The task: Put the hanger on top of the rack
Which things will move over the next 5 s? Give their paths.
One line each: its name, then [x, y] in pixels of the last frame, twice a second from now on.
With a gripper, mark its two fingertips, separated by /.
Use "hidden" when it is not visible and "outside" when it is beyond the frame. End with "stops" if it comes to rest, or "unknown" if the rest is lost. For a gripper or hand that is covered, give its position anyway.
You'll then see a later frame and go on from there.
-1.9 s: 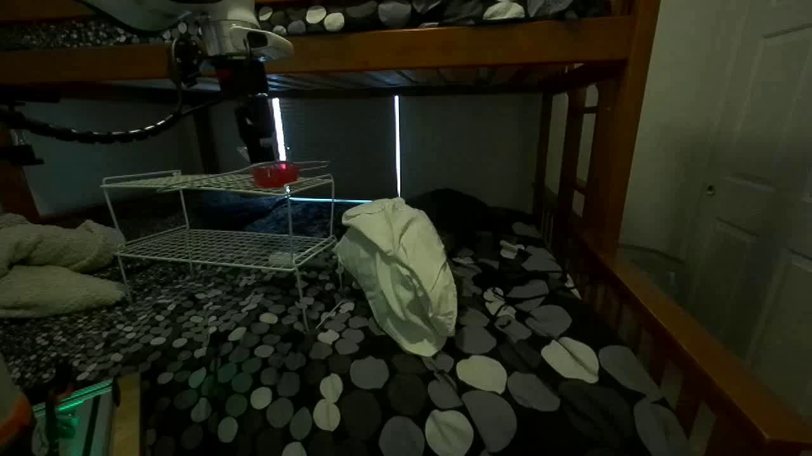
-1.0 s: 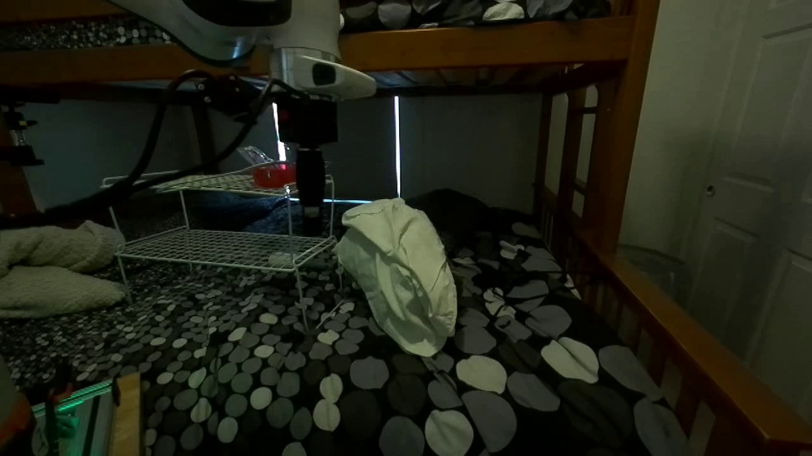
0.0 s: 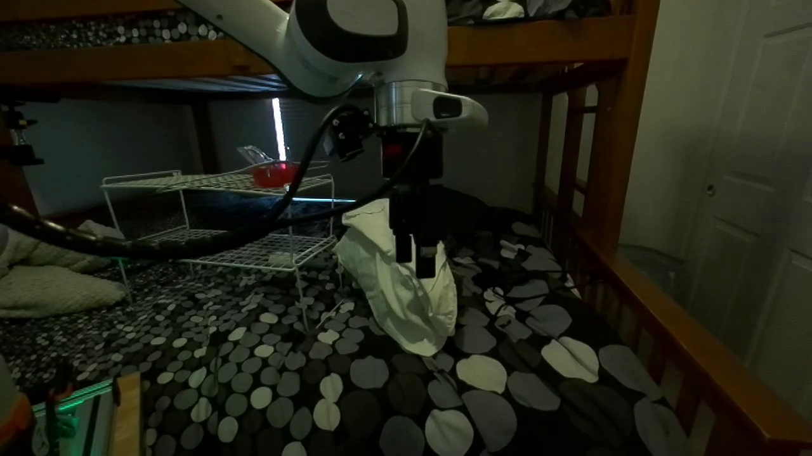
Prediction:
black clothes hanger: [511, 286] [511, 286] [511, 286] [511, 286] [511, 286] [511, 286] [511, 286] [511, 286] [511, 286] [512, 286] [530, 266]
gripper: [427, 277]/[405, 263] [446, 273]/[420, 263] [588, 267]/[535, 270] [552, 245]/[510, 248] [543, 254]/[504, 254] [520, 298]/[485, 290] [516, 298]/[485, 292] [499, 309]/[477, 304] [505, 313]/[484, 309] [499, 321]/[492, 320] [509, 288]/[506, 288]

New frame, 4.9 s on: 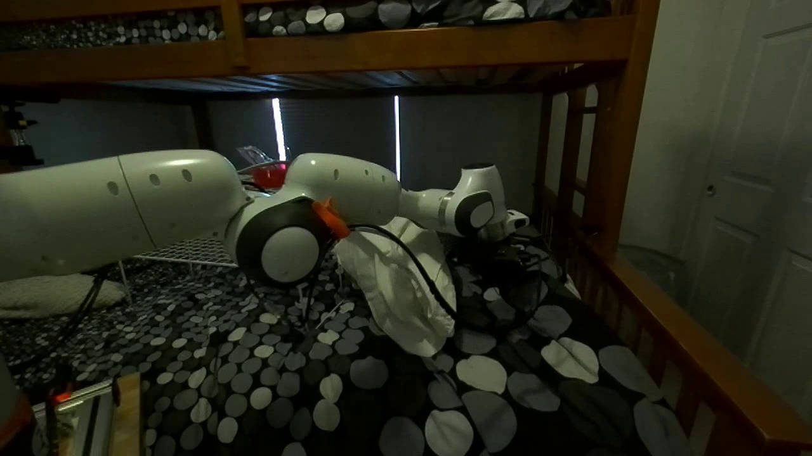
black clothes hanger: [528, 269] [544, 248] [548, 229] [545, 185] [530, 172] [518, 158] [513, 151] [507, 143] [497, 130] [498, 122] [535, 107]
gripper: [506, 294]/[504, 294] [517, 271]/[514, 271] [520, 253]/[517, 253] [522, 215]/[519, 215] [514, 202]/[511, 202] [490, 173]/[486, 173] [480, 162]/[476, 162] [487, 161]/[483, 161] [493, 143]/[490, 145] [491, 145]/[487, 146] [502, 143]/[499, 143]

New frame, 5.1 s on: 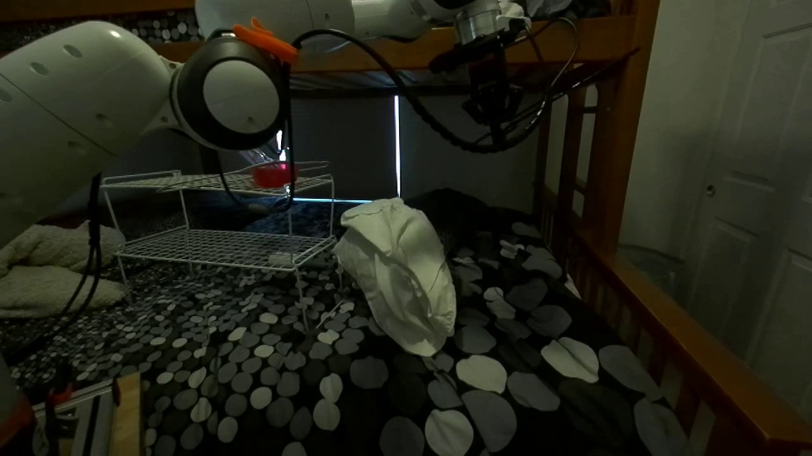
black clothes hanger: [540, 105] [564, 98] [554, 102] [511, 102] [475, 82] [452, 81] [432, 82] [405, 88] [352, 93] [323, 92] [287, 98]
gripper: [504, 141]/[500, 142] [502, 143]/[499, 143] [498, 145]/[495, 145] [438, 136]/[437, 136] [417, 99]/[416, 98] [387, 88]/[386, 87] [362, 86]/[361, 85] [349, 89]/[348, 87] [291, 72]/[290, 71] [285, 73]/[284, 71] [248, 76]/[246, 74]

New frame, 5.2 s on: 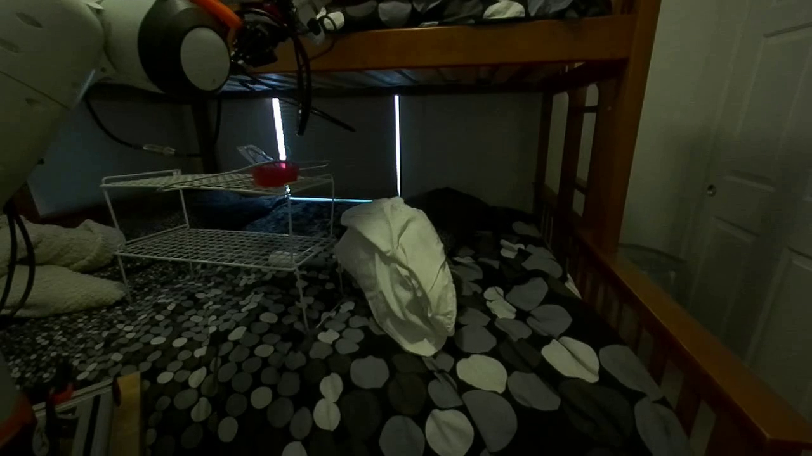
black clothes hanger: [273, 100] [248, 121] [236, 143] [251, 142] [267, 139] [275, 134] [269, 131] [255, 138] [230, 142] [205, 146] [201, 166]
clear plastic piece: [256, 158] [256, 158] [256, 158] [257, 158] [260, 157] [270, 156] stops
gripper: [232, 73]/[230, 72] [175, 81]/[173, 79] [155, 101]/[153, 101] [174, 126]/[171, 126] [206, 124]/[204, 124] [229, 130]/[226, 130] [245, 129]/[242, 129] [249, 139]/[246, 138] [231, 136]/[228, 135] [232, 137]/[229, 136] [246, 136]/[242, 135]

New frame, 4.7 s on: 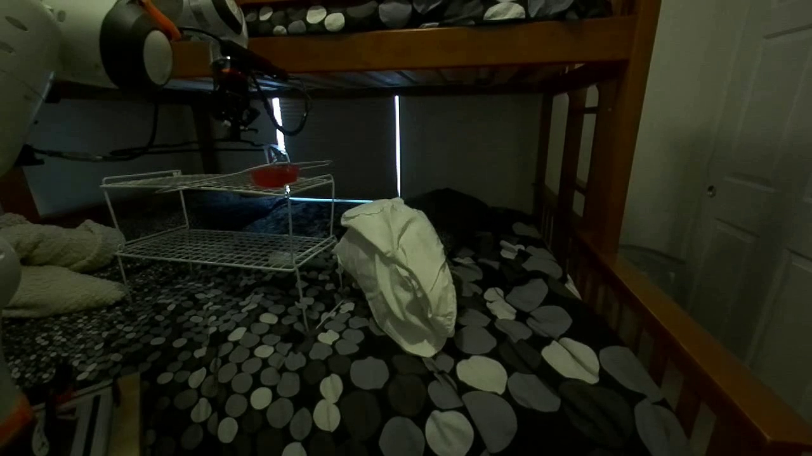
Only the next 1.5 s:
black clothes hanger: [200, 148] [202, 176] [198, 181] [198, 181]
gripper: [238, 138]/[235, 137] [250, 137]/[241, 134] [263, 134]/[235, 126] [250, 122]/[209, 115]

